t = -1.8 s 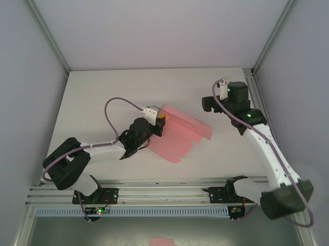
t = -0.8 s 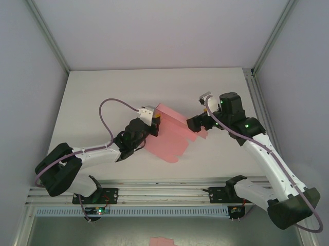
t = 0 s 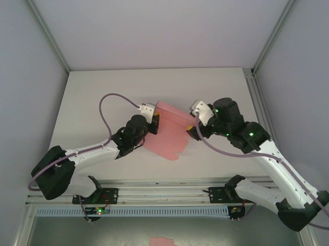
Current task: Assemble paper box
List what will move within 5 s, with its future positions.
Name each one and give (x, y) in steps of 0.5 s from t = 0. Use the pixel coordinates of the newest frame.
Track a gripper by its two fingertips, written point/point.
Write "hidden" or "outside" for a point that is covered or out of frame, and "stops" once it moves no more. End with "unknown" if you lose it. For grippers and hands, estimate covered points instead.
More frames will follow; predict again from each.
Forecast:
pink paper box: (169, 130) (169, 127) (169, 124) (170, 121) (170, 118) (171, 119) (171, 122) (170, 121) (167, 118) (165, 118) (163, 118)
robot's left gripper: (158, 113)/(158, 113) (152, 111)/(152, 111) (152, 111)/(152, 111) (153, 109)/(153, 109) (155, 109)/(155, 109) (156, 108)/(156, 108) (155, 111)/(155, 111) (156, 113)/(156, 113) (156, 109)/(156, 109) (148, 107)/(148, 107) (148, 105)/(148, 105)
robot's right gripper: (188, 126)/(200, 111) (182, 112)/(185, 108) (183, 106)/(185, 101) (183, 101)/(183, 100) (180, 94)/(184, 92) (196, 93)/(218, 80) (193, 101)/(211, 88) (182, 106)/(197, 92) (185, 101)/(204, 90) (206, 116)/(224, 116) (191, 117)/(206, 113)

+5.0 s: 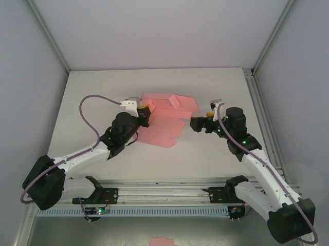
pink paper box: (163, 118) (163, 116) (166, 119) (169, 121) (171, 123) (168, 124) (165, 124) (162, 125) (162, 121) stops
robot's left gripper: (148, 105)/(149, 105) (147, 104)/(147, 104) (148, 105)/(148, 105) (151, 107)/(151, 107) (161, 111)/(161, 111) (155, 110)/(156, 110) (153, 109)/(153, 109) (153, 108)/(153, 108) (148, 110)/(148, 110) (146, 111)/(146, 111) (147, 108)/(147, 108)
robot's right gripper: (191, 117)/(206, 114) (192, 115)/(209, 110) (190, 115)/(207, 110) (187, 116)/(204, 109) (184, 113)/(202, 106) (201, 113)/(221, 106) (208, 109)/(226, 105) (187, 117)/(200, 109) (178, 110)/(194, 105) (184, 105)/(202, 102) (202, 113)/(215, 108)

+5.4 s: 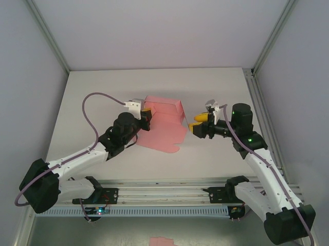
pink paper box: (161, 123) (164, 124) (167, 122) (165, 121) (166, 120) (171, 115) (170, 117) (169, 118) (167, 122) (168, 124) (175, 116)
robot's left gripper: (150, 109)/(150, 109) (154, 111)/(154, 111) (154, 110)/(154, 110) (152, 108)/(152, 108) (152, 107)/(152, 107) (154, 105)/(154, 105) (158, 107)/(159, 107) (151, 109)/(151, 109) (153, 110)/(153, 110) stops
robot's right gripper: (189, 125)/(194, 118) (179, 122)/(185, 113) (178, 110)/(188, 103) (190, 108)/(206, 101) (185, 118)/(197, 110) (197, 105)/(197, 105) (206, 101)/(206, 101) (208, 108)/(222, 103) (200, 116)/(209, 110) (181, 121)/(188, 114) (187, 105)/(192, 103)

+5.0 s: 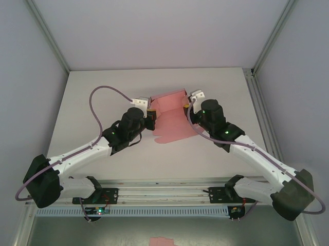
pink paper box: (175, 116) (171, 122) (169, 133) (170, 133) (170, 132) (171, 130) (170, 128) (173, 127) (180, 124) (185, 119) (185, 116)
robot's left gripper: (155, 111)/(155, 111) (154, 113)/(154, 113) (159, 120)/(159, 120) (160, 119)/(160, 119) (157, 116)/(157, 116) (158, 115)/(158, 115) (158, 116)/(158, 116) (159, 115)/(159, 115) (162, 115)/(162, 115) (165, 113)/(165, 113) (167, 108)/(167, 108)
robot's right gripper: (187, 105)/(192, 103) (188, 113)/(198, 108) (188, 128)/(197, 121) (184, 127)/(192, 120) (179, 117)/(186, 113) (190, 116)/(200, 112) (181, 121)/(191, 114) (185, 117)/(193, 114) (194, 111)/(196, 110) (200, 104)/(201, 104) (202, 98)/(203, 98)

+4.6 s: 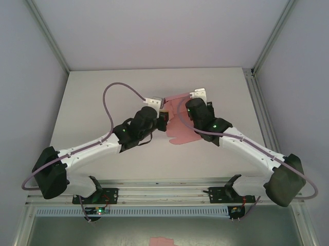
pink paper box: (186, 118) (185, 116) (179, 128) (176, 135) (173, 131) (168, 120) (169, 124) (170, 145) (173, 147) (167, 149) (169, 148)
robot's left gripper: (166, 112)/(166, 112) (166, 108)/(166, 108) (163, 113)/(163, 113) (171, 119)/(171, 119) (173, 106)/(173, 106) (169, 100)/(170, 100) (168, 106)/(169, 106) (166, 123)/(166, 123) (173, 130)/(173, 130) (172, 130)/(175, 138) (162, 115)/(174, 131)
robot's right gripper: (202, 101)/(203, 101) (200, 101)/(203, 100) (194, 105)/(214, 98) (199, 100)/(217, 97) (181, 107)/(194, 102) (179, 99)/(192, 97) (179, 107)/(192, 105) (186, 116)/(201, 111) (187, 121)/(202, 118) (203, 122)/(220, 122) (199, 122)/(216, 120)

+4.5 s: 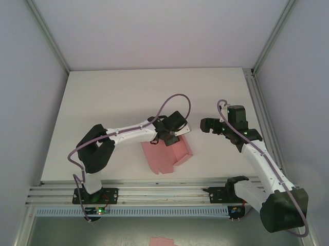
pink paper box: (167, 149) (169, 148) (172, 147) (175, 148) (181, 147) (185, 142) (184, 140) (179, 140) (174, 139) (169, 139) (168, 138)
robot's left gripper: (172, 130)/(175, 138) (161, 115)/(174, 131) (119, 127)/(139, 133) (120, 129)/(140, 134) (139, 135)/(156, 139) (163, 134)/(176, 135) (150, 126)/(166, 127) (168, 134)/(168, 134) (163, 126)/(163, 127) stops
robot's right gripper: (203, 122)/(220, 123) (199, 122)/(216, 119) (184, 129)/(203, 123) (188, 138)/(200, 138) (196, 138)/(201, 140) (196, 135)/(201, 138) (196, 136)/(200, 138) (194, 136)/(202, 140) (194, 126)/(204, 125) (184, 140)/(190, 139) (181, 143)/(185, 142)

